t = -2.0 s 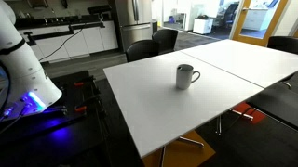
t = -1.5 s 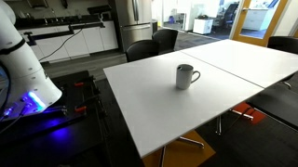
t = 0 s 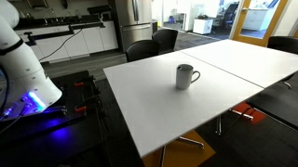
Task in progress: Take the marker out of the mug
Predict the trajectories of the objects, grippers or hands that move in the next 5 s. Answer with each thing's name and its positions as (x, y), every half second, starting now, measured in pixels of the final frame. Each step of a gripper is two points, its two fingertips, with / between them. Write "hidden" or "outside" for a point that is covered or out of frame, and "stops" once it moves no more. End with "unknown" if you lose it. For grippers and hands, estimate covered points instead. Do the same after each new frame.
gripper: outside outside (158, 10)/(153, 9) (164, 28)/(159, 25) (166, 34)/(161, 30) (168, 35)/(163, 31) (176, 39)/(170, 36) (176, 49)/(169, 45) (181, 59)/(173, 53) (185, 64)/(177, 58) (184, 64)/(177, 59)

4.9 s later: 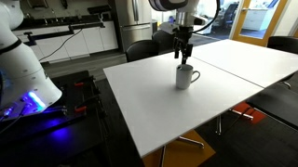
green marker: (183, 76) (183, 76) (183, 76) (183, 76) (183, 76) (183, 76) (183, 76) (183, 75) (184, 71) (184, 63) (183, 55)
gripper: (184, 64)/(177, 58) (183, 63)/(178, 60) (185, 66)/(181, 63) (185, 68)/(181, 65) (183, 70)/(179, 67) (182, 70)/(179, 67) (181, 69)/(179, 68) (182, 68)/(180, 67) (183, 65)/(181, 64) (184, 57)/(182, 56) (181, 47)/(180, 45)

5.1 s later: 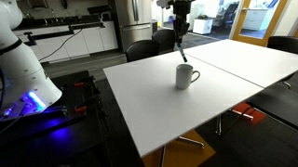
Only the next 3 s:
green marker: (182, 52) (178, 48) (176, 49) (177, 50) (178, 55) (173, 65) (170, 71)
gripper: (180, 43)/(178, 42) (175, 39)/(173, 38) (173, 41)/(171, 40) (174, 43)/(172, 43) (174, 49)/(172, 49) (175, 52)/(170, 51) (178, 49)/(169, 49)

